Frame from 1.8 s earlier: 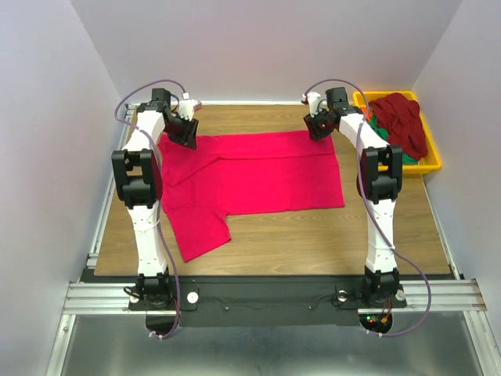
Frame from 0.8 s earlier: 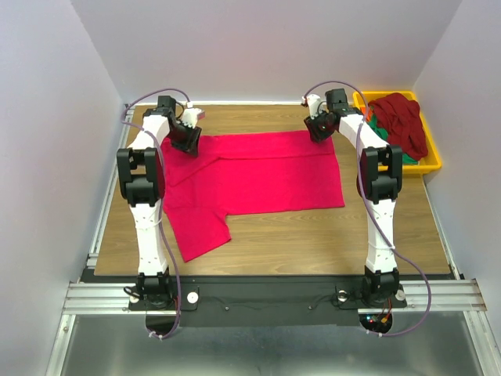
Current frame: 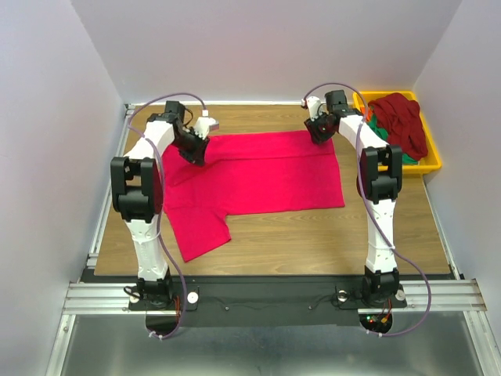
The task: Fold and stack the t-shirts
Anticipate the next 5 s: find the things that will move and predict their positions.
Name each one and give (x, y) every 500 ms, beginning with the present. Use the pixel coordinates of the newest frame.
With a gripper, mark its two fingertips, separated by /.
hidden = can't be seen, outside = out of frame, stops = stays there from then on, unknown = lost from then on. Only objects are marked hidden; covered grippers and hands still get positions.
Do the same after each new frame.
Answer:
pink-red t-shirt: (241, 180) (242, 181) (242, 177) (241, 170) (241, 170) (241, 170) (241, 170) (241, 170) (241, 169) (244, 174) (248, 183)
robot's left gripper: (202, 164)/(204, 166) (199, 177)/(202, 182) (176, 180)/(181, 182) (173, 166)/(180, 169) (171, 190)/(177, 197) (170, 201)/(175, 208) (169, 202)/(175, 210) (172, 210)/(177, 219) (179, 218)/(179, 218) (175, 208)/(175, 208) (171, 216)/(171, 216)
robot's right gripper: (313, 141)/(318, 137) (319, 147)/(324, 143) (323, 167)/(326, 164) (323, 165)/(332, 156) (334, 190)/(338, 183) (337, 203)/(340, 194) (336, 196)/(339, 188) (335, 196)/(336, 193) (335, 193)/(335, 193) (341, 192)/(341, 192) (350, 199)/(350, 199)

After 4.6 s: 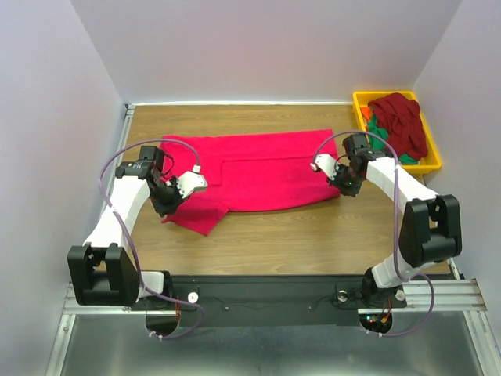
pink-red t-shirt: (245, 175) (249, 183) (252, 174) (252, 168) (252, 168) (252, 168) (250, 174) (248, 180) (247, 184) (243, 184) (236, 181)
robot's left gripper: (174, 213)/(174, 213) (172, 202)/(172, 202) (177, 172)/(177, 172) (178, 156)/(178, 156) (174, 153)/(179, 158) (160, 186)/(167, 189) (165, 195)/(165, 195) (141, 152)/(148, 153) (176, 180)/(180, 181) (175, 136)/(180, 137) (182, 128)/(190, 129)
robot's right gripper: (344, 194)/(344, 194) (350, 191)/(350, 191) (342, 172)/(342, 172) (337, 163)/(337, 163) (335, 161)/(342, 149) (338, 173)/(348, 168) (342, 181)/(342, 181) (335, 191)/(340, 186) (326, 188)/(328, 185) (304, 228)/(306, 223) (279, 207)/(281, 203)

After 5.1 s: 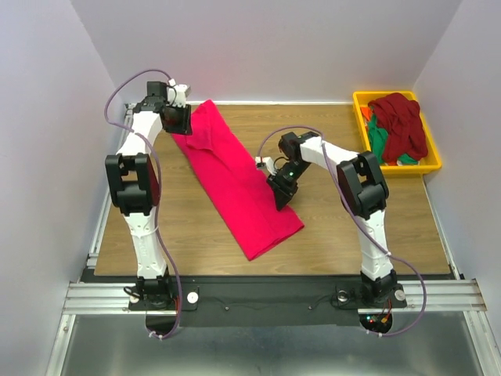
pink-red t-shirt: (236, 181) (240, 204) (248, 204) (247, 202) (249, 193) (257, 177) stops
robot's left gripper: (185, 132)/(192, 133) (214, 146)/(220, 148) (233, 138)/(241, 141) (223, 163)/(229, 165) (224, 162)/(229, 163) (226, 152)/(230, 153) (213, 156)/(223, 160) (195, 135)/(211, 159) (225, 233)/(223, 250) (233, 235)/(231, 251) (232, 242)/(231, 246)
robot's right gripper: (279, 210)/(280, 208) (270, 248)/(272, 245) (264, 183)/(268, 179) (264, 175)/(267, 173) (266, 164)/(269, 162) (270, 151)/(274, 148) (273, 158)/(284, 149) (280, 166)/(289, 144) (287, 248)/(285, 231) (285, 254)/(282, 241) (282, 246)/(282, 245)

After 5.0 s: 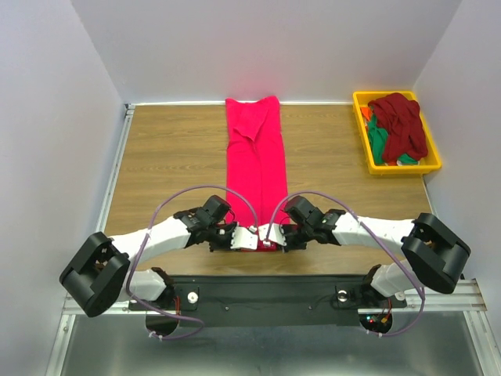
pink-red t-shirt: (257, 174) (256, 174) (254, 174) (253, 168) (252, 160) (252, 158) (252, 158) (252, 158) (252, 157) (252, 148) (251, 172)
robot's left gripper: (232, 242)/(231, 246) (232, 241)/(232, 241) (229, 244)/(229, 244) (227, 198)/(227, 198) (226, 161)/(226, 162) (226, 146)/(226, 158) (217, 174)/(218, 187) (227, 191)/(226, 204) (227, 199)/(227, 199) (225, 181)/(225, 181) (223, 205)/(223, 205)
robot's right gripper: (282, 246)/(282, 245) (282, 241)/(282, 241) (283, 244)/(283, 244) (279, 195)/(279, 195) (276, 162)/(276, 162) (276, 159)/(277, 147) (281, 183)/(281, 175) (276, 208)/(275, 199) (275, 199)/(275, 199) (277, 181)/(277, 181) (285, 200)/(285, 200)

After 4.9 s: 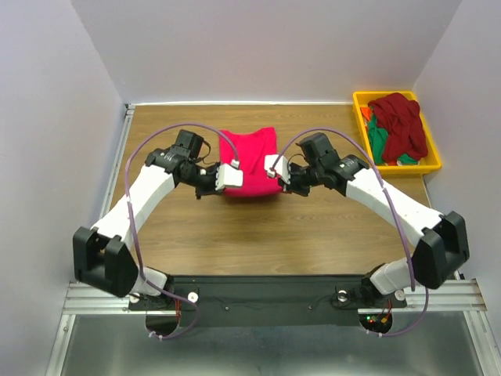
pink-red t-shirt: (250, 164) (255, 205) (257, 213) (256, 207) (254, 204) (254, 204) (253, 202) (253, 200) (253, 200) (263, 185) (265, 181)
robot's left gripper: (223, 193)/(223, 193) (222, 225)/(222, 225) (227, 213)/(227, 213) (227, 185)/(227, 185) (224, 163)/(225, 176) (219, 174)/(224, 184) (237, 173)/(240, 182) (240, 170)/(242, 175) (237, 164)/(241, 169) (245, 168)/(248, 169) (245, 171)/(249, 172)
robot's right gripper: (283, 189)/(283, 189) (290, 221)/(290, 221) (290, 205)/(290, 205) (284, 182)/(284, 182) (287, 175)/(288, 165) (280, 168)/(284, 162) (270, 166)/(274, 163) (274, 167)/(277, 165) (271, 172)/(274, 171) (280, 165)/(282, 165) (280, 166)/(283, 166)

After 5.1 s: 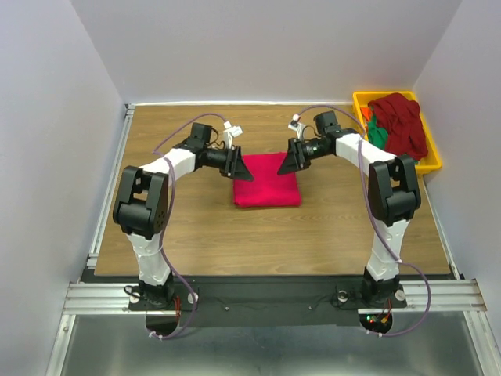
pink-red t-shirt: (265, 181) (265, 181) (265, 181) (262, 177) (262, 177) (262, 177) (205, 155) (168, 147) (161, 145) stops
robot's left gripper: (249, 177)/(253, 178) (244, 190)/(247, 190) (251, 200)/(253, 201) (236, 204)/(240, 203) (246, 151)/(265, 163) (250, 179)/(269, 189) (200, 162)/(219, 167) (147, 153)/(165, 159) (149, 152)/(168, 157) (152, 165)/(172, 167) (154, 175)/(175, 175)
robot's right gripper: (278, 173)/(281, 173) (283, 188)/(286, 188) (274, 196)/(277, 197) (281, 201)/(284, 202) (296, 165)/(309, 163) (313, 157)/(330, 155) (316, 159)/(333, 156) stops

